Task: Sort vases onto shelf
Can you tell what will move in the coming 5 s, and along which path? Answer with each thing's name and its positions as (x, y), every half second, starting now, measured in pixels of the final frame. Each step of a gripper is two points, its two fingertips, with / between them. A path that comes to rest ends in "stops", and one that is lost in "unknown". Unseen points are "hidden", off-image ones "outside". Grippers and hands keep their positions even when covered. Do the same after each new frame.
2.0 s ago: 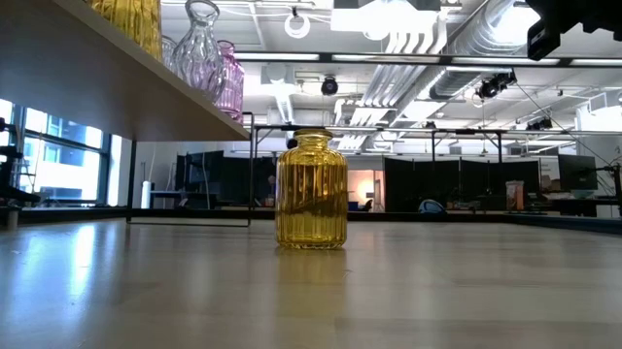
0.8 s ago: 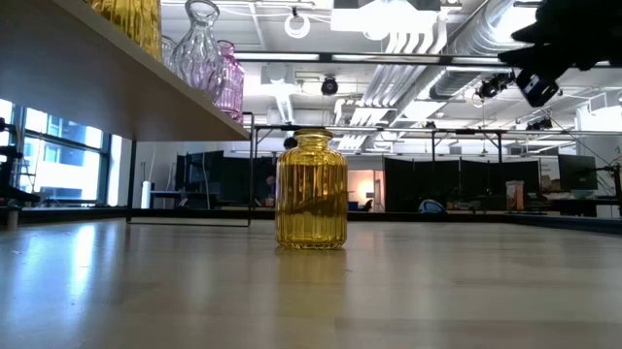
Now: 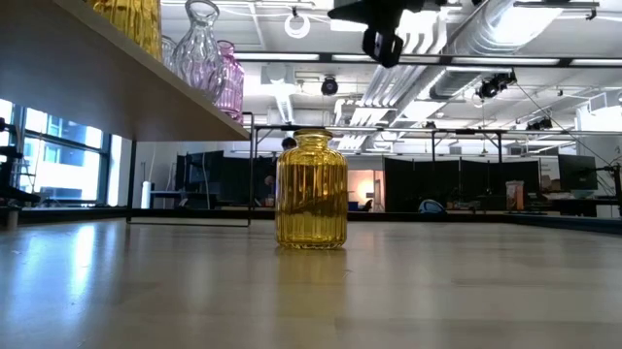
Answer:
robot's left gripper: outside outside outside outside outside outside outside outside outside (105, 23)/(105, 18) (106, 41)/(105, 37)
robot's right gripper: outside/(332, 17) outside (300, 41)/(308, 61) (278, 68)/(287, 84) (253, 73)/(253, 73) (230, 83)/(230, 83) (216, 61)/(216, 61) (210, 51)/(210, 51) (209, 48)/(209, 48) stops

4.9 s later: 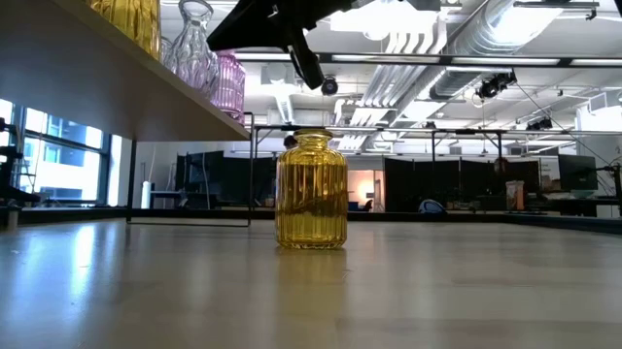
robot's left gripper: (106, 41)/(105, 37) (99, 32)/(97, 28) stops
robot's right gripper: (209, 46)/(209, 46) (206, 41)/(206, 41) (210, 30)/(210, 30) outside outside outside outside outside outside outside (217, 37)/(217, 37)

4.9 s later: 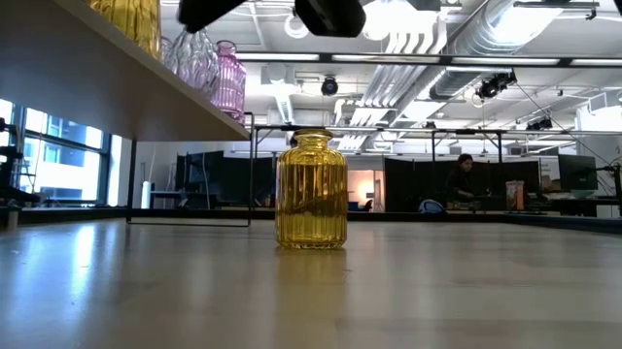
robot's right gripper: (189, 35)/(189, 35) (301, 82)/(309, 90) (315, 122)/(327, 129) (327, 126)/(337, 128) outside outside (350, 59)/(361, 77) (321, 107)/(334, 125) (308, 121)/(321, 140) (310, 143)/(318, 155) (309, 143)/(316, 153)

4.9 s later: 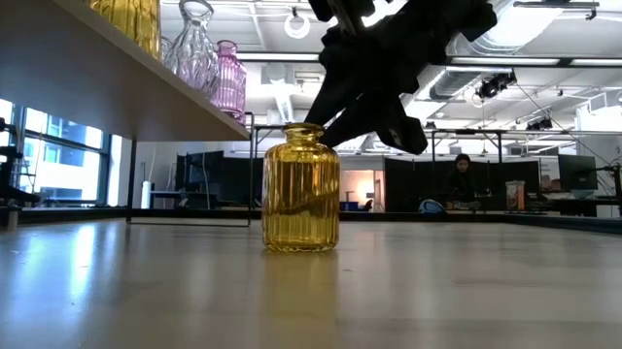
yellow ribbed glass vase: (301, 189) (294, 188) (309, 189) (322, 190) (302, 187) (277, 184) (264, 175) (263, 107) (248, 15) (208, 4) (190, 4)
robot's right gripper: (308, 142)/(316, 153) (299, 138)/(300, 139) (316, 144)/(328, 156) (322, 131)/(333, 143) (307, 147)/(319, 160) (303, 153)/(315, 165) (307, 157)/(309, 159) (305, 77)/(306, 77) outside outside outside

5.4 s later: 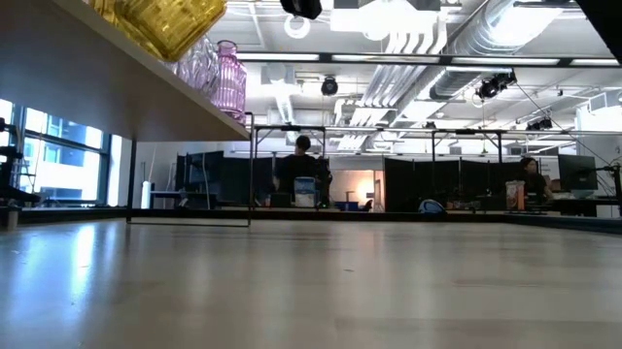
yellow ribbed glass vase: (175, 5) (154, 3) (152, 6) (169, 19) (155, 18) (155, 18) (155, 18) (147, 17) (131, 14) stops
yellow ribbed glass vase: (122, 16) (115, 13) (113, 12) (113, 12) (113, 12) (113, 12) (113, 12) (109, 10) (102, 8) stops
robot's left gripper: (98, 36)/(97, 33) (98, 36)/(97, 33) (98, 36)/(97, 33) (98, 36)/(97, 33) (98, 36)/(97, 33) (98, 36)/(97, 33) (98, 35)/(97, 32) (97, 35)/(96, 32) (97, 35)/(96, 32) (87, 26)/(85, 23) (86, 26)/(84, 22)
robot's right gripper: outside outside outside outside outside outside outside outside outside outside (173, 3)/(173, 3)

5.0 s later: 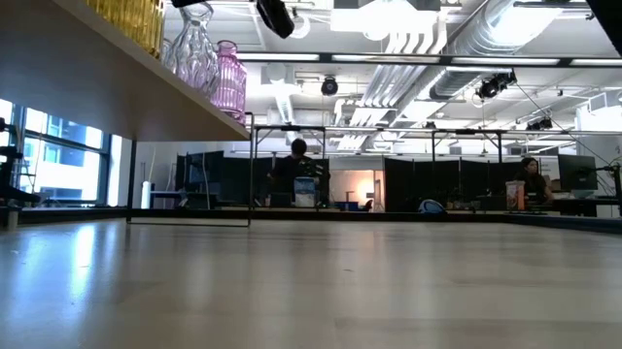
robot's left gripper: (86, 26)/(84, 22) outside outside outside outside outside outside outside outside outside outside
robot's right gripper: (173, 3)/(173, 3) (191, 17)/(191, 17) outside outside outside outside outside outside outside outside outside

